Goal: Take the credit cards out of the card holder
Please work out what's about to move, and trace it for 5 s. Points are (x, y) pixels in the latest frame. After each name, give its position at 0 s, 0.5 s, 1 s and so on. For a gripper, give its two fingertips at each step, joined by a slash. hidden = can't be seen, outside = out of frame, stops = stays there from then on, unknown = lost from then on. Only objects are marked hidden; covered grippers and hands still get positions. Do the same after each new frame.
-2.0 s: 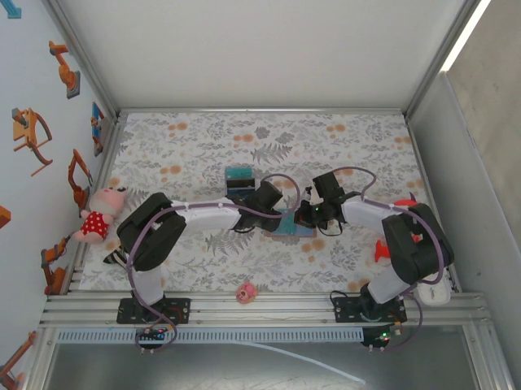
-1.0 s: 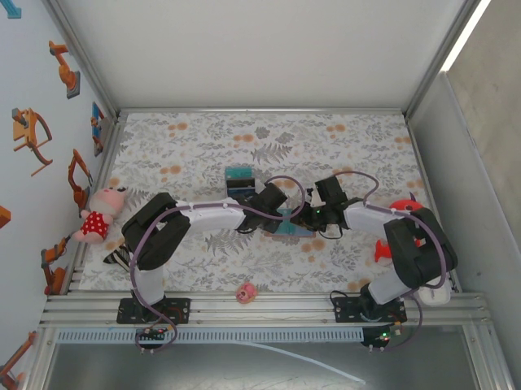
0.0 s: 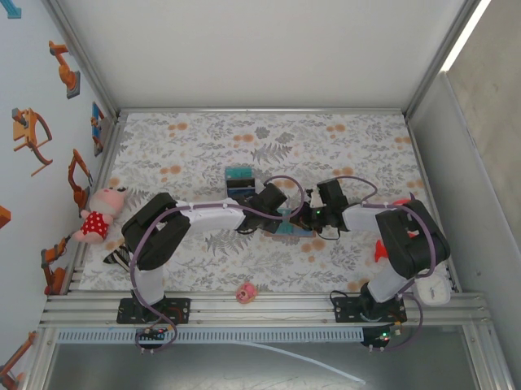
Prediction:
teal credit card: (284, 221) (289, 219) (300, 211) (289, 204) (279, 203) (267, 200) (253, 194) (239, 188) (245, 175) (255, 173) (257, 177)
robot's left gripper: (267, 217)/(276, 221) (267, 216)/(276, 221) (260, 205)/(277, 213) (243, 183)/(260, 190) (260, 188)/(269, 202) (269, 200)/(270, 203) (264, 201)/(265, 201) (235, 186)/(235, 186) (238, 174)/(238, 174) (247, 173)/(247, 173) (241, 172)/(249, 178)
robot's right gripper: (288, 221)/(289, 221) (295, 217)/(295, 217) (304, 210)/(304, 210) (295, 202)/(295, 202) (283, 198)/(283, 198) (279, 206)/(279, 206) (280, 200)/(284, 195) (286, 185)/(294, 182) (268, 181)/(275, 178) (260, 175)/(263, 173) (259, 176)/(259, 176)

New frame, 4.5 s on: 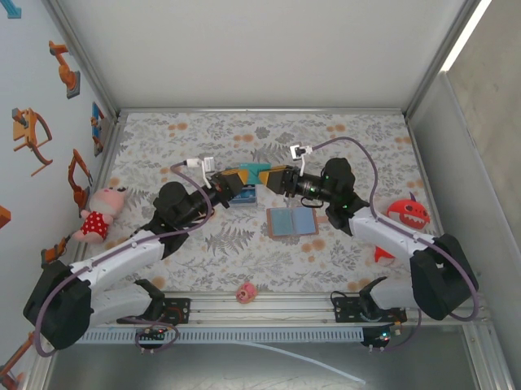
teal credit card: (255, 173) (257, 177) (259, 185) (260, 197) (260, 205) (252, 194) (243, 182) (238, 172) stops
robot's left gripper: (247, 173)/(247, 173) (240, 172)/(249, 178) (234, 166)/(246, 184) (246, 187)/(252, 202) (255, 196)/(257, 205) (258, 204)/(258, 204) (239, 187)/(239, 188) (230, 172)/(230, 172) (237, 165)/(237, 165) (240, 169)/(240, 170) (240, 168)/(240, 169)
robot's right gripper: (260, 175)/(262, 173) (260, 177)/(260, 177) (262, 188)/(262, 188) (265, 205)/(265, 205) (265, 208)/(265, 208) (265, 211)/(267, 206) (278, 198)/(288, 187) (287, 186)/(303, 179) (292, 183)/(309, 178) stops

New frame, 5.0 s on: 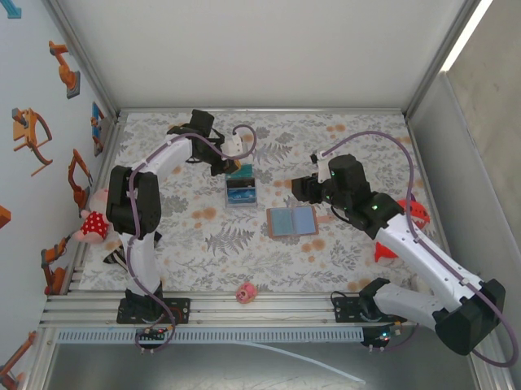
robot's left gripper: (240, 168)/(240, 169) (240, 163)/(240, 170) (223, 149)/(237, 173) (196, 166)/(220, 177) (177, 179)/(202, 174) (168, 188)/(194, 178) (172, 187)/(197, 177) (177, 186)/(202, 178) (180, 182)/(206, 176) (184, 181)/(210, 175) (186, 177)/(213, 173)
robot's right gripper: (294, 181)/(311, 177) (294, 182)/(309, 179) (288, 194)/(302, 191) (274, 216)/(288, 211) (271, 228)/(284, 222) (273, 230)/(285, 224) (273, 228)/(285, 223) (269, 231)/(282, 225) (269, 231)/(281, 226) (273, 228)/(281, 226) (279, 227)/(289, 224)

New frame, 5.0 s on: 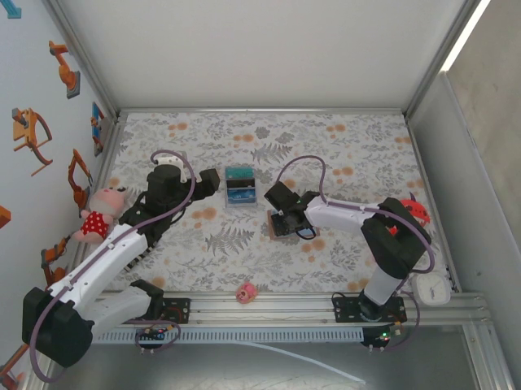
robot's left gripper: (186, 177)/(213, 173) (187, 176)/(214, 173) (192, 176)/(220, 175) (216, 186)/(244, 192) (239, 205)/(265, 215) (253, 209)/(278, 221) (253, 211)/(277, 224) (252, 213)/(275, 226) (249, 211)/(272, 226) stops
robot's right gripper: (279, 227)/(289, 224) (288, 221)/(299, 218) (304, 221)/(314, 219) (322, 224)/(331, 224) (310, 216)/(313, 216) (298, 220)/(301, 220) (295, 223)/(298, 224) (294, 225)/(297, 225) (292, 225)/(294, 226) stops

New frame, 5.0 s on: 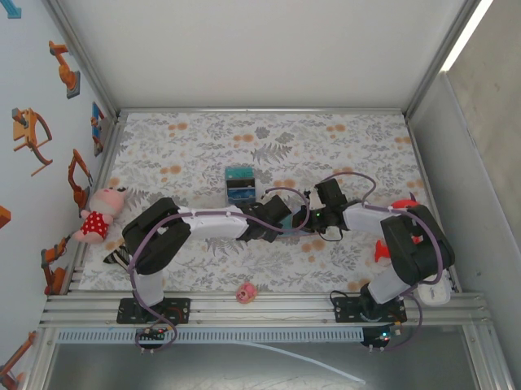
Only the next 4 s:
teal credit card: (286, 223) (286, 221) (287, 221) (288, 221) (290, 221) (289, 221) (290, 220) (297, 218) (301, 213)
robot's left gripper: (248, 211)/(270, 226) (247, 211)/(270, 226) (247, 211)/(270, 226) (248, 205)/(271, 221) (254, 204)/(276, 220) (254, 204)/(276, 220) (254, 204)/(276, 220) (254, 204)/(276, 220) (249, 196)/(273, 212)
robot's right gripper: (292, 225)/(292, 225) (295, 222)/(295, 222) (297, 223)/(297, 223) (297, 223)/(297, 223) (296, 222)/(300, 223) (294, 222)/(298, 224) (292, 221)/(292, 221) (301, 218)/(301, 218) (308, 214)/(308, 214)

